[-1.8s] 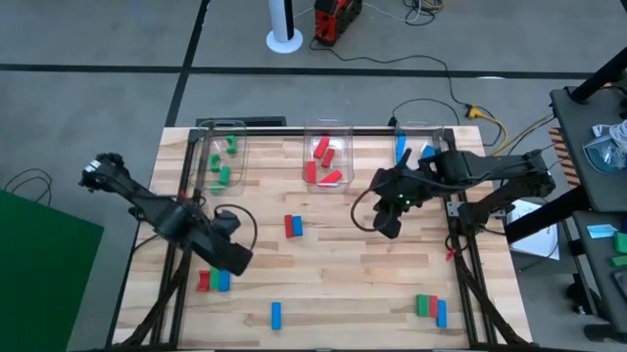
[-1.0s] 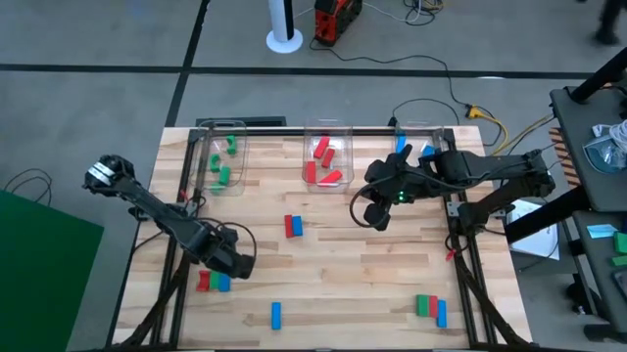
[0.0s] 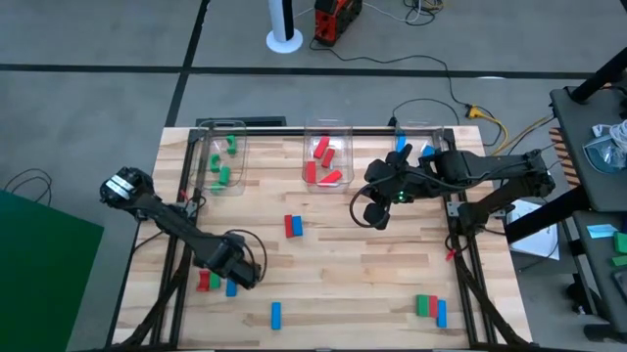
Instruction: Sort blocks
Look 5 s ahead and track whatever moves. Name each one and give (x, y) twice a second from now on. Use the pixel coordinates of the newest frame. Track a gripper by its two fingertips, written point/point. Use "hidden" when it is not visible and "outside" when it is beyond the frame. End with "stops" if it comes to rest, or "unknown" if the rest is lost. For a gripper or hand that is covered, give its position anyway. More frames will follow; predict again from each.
blue rectangular block: (231, 284) (231, 284) (231, 284) (231, 284) (231, 284) (231, 283) hidden (262, 210) (269, 209) (277, 208) (280, 206)
left gripper: (224, 278)/(240, 280) (224, 278)/(240, 280) (223, 279)/(240, 281) (225, 280)/(238, 282) (226, 280)/(237, 282) (227, 278)/(237, 283) (238, 259)/(247, 266) (256, 215)/(261, 224) (267, 205)/(271, 214) (273, 204)/(277, 213) (277, 199)/(283, 212)
right gripper: (368, 198)/(376, 209) (363, 199)/(371, 211) (359, 201)/(367, 213) (359, 201)/(366, 213) (359, 201)/(366, 213) (357, 199)/(365, 211) (342, 187)/(350, 199) (314, 191)/(322, 204) (289, 198)/(299, 209) (282, 199)/(291, 210) (282, 200)/(288, 210)

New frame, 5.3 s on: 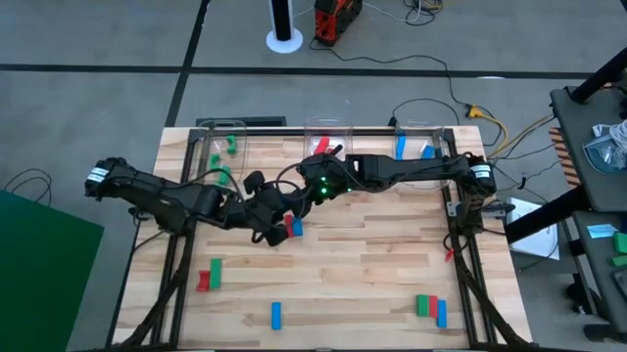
left gripper: (279, 195)/(287, 211) (280, 194)/(288, 209) (280, 194)/(287, 207) (274, 195)/(281, 207) (268, 189)/(276, 201) (265, 184)/(273, 196) (265, 184)/(273, 196) (256, 195)/(263, 205) (238, 209)/(247, 217) (227, 225)/(238, 232) (219, 243)/(232, 249)
right gripper: (282, 200)/(287, 209) (300, 194)/(306, 203) (325, 181)/(332, 189) (378, 145)/(386, 152) (405, 135)/(414, 140) (407, 144)/(417, 149) (405, 138)/(418, 144) (397, 144)/(409, 153) (385, 162)/(395, 172) (378, 168)/(388, 179) (376, 170)/(386, 180)

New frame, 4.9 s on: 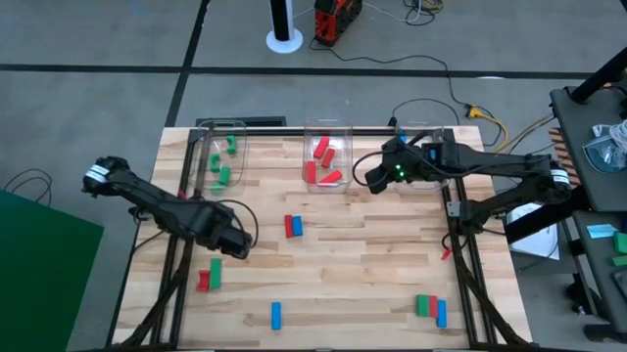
left gripper: (220, 241)/(233, 246) (216, 254)/(229, 258) (212, 263)/(226, 266) (211, 264)/(225, 267) (211, 265)/(225, 268) (212, 267)/(225, 269) (215, 268)/(226, 271) (216, 259)/(227, 263) (219, 225)/(230, 229) (224, 185)/(235, 188) (225, 170)/(236, 174)

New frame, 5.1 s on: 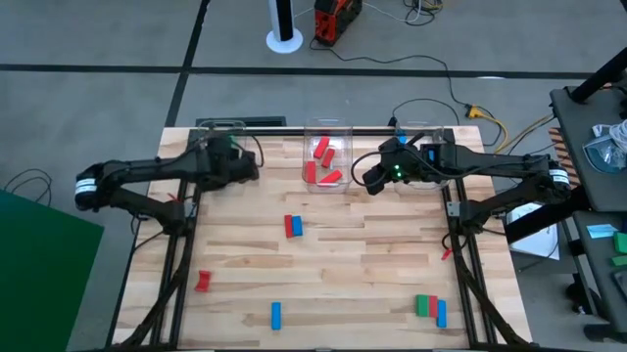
left gripper: (225, 167)/(236, 171) (225, 154)/(236, 157) (226, 153)/(237, 157) (223, 151)/(242, 160) (224, 171)/(241, 180) (221, 198)/(237, 206) (212, 236)/(229, 243) (205, 266)/(222, 269) (199, 277)/(217, 277) stops

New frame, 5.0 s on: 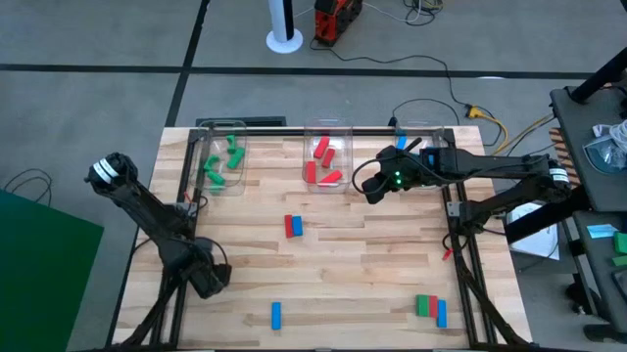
left gripper: (195, 278)/(214, 277) (195, 278)/(214, 278) (195, 278)/(214, 278) (195, 279)/(214, 279) (195, 279)/(214, 280) (195, 279)/(213, 281) (196, 280)/(211, 282) (198, 281)/(209, 283) (199, 279)/(210, 282) (210, 264)/(220, 268) (243, 216)/(249, 224)

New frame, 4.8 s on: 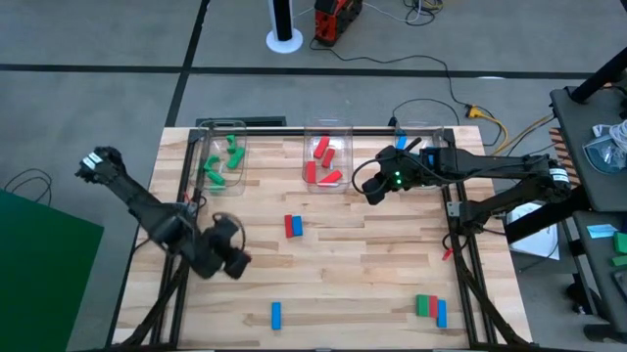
red arch block: hidden (276, 178) (316, 143) (325, 147) (325, 147) (326, 156) (329, 169) (338, 178) stops
left gripper: (221, 245)/(230, 251) (274, 173)/(278, 183) (317, 141)/(318, 151) (327, 146)/(327, 154) (327, 146)/(327, 154) (327, 146)/(329, 155) (325, 145)/(330, 155) (311, 144)/(319, 154) (290, 145)/(297, 155) (284, 145)/(291, 156) (285, 146)/(293, 156)
right gripper: (373, 179)/(383, 190) (373, 179)/(383, 190) (377, 175)/(387, 186) (386, 171)/(395, 183) (385, 171)/(394, 183) (385, 171)/(394, 183) (385, 173)/(394, 185) (387, 197)/(396, 208) (399, 251)/(410, 259) (417, 294)/(431, 298) (422, 306)/(438, 309)

